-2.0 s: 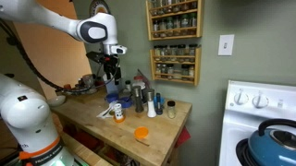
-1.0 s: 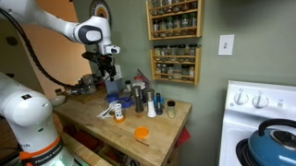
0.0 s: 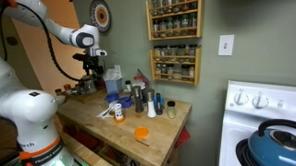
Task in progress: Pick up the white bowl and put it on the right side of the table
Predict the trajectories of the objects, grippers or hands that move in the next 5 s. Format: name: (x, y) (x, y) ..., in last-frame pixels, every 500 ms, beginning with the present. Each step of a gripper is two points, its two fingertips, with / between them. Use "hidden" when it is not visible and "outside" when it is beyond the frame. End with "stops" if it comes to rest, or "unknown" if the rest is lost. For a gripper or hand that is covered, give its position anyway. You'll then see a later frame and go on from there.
gripper: (99, 79)/(89, 76) (81, 90)/(70, 85) (78, 93)/(67, 89) (74, 93)/(64, 89) (63, 90)/(51, 86) (66, 91)/(55, 88) (65, 91)/(56, 89) (68, 94)/(59, 92) (67, 93)/(58, 91) (67, 93)/(58, 91) (66, 96)/(57, 94)

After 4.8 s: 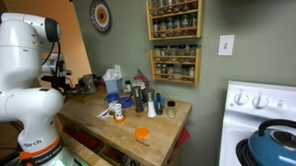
gripper: (67, 94)/(57, 92) (67, 97)/(58, 96) (69, 99)/(60, 98) (69, 100)/(62, 99) (67, 101)/(62, 100) (64, 100)/(63, 100) (65, 100)/(64, 100) (67, 101)/(66, 101) (68, 102)/(67, 102) (68, 100)/(67, 99) (66, 102)/(66, 101)

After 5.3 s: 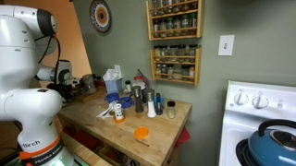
white bowl: (58, 101) (61, 102) (66, 104) (70, 104) (76, 102) (79, 102) (83, 101) (87, 99) (92, 97) (95, 98) (97, 99)
gripper: (68, 102)/(67, 102) (70, 103)/(69, 103) (72, 106)/(72, 105) (74, 108)/(74, 107) (80, 105)/(80, 104) (82, 106)/(82, 106) (83, 107)/(83, 107) (93, 104)/(92, 103) (94, 102)/(94, 101) (95, 102)/(95, 101) (99, 104)/(98, 102)

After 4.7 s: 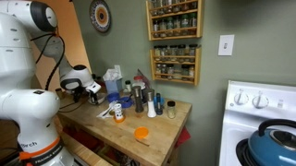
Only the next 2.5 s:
gripper: (97, 103)/(97, 103) (98, 105)/(98, 101) (94, 109)/(92, 102) (93, 107)/(91, 100) (94, 106)/(92, 99) (97, 101)/(95, 94)

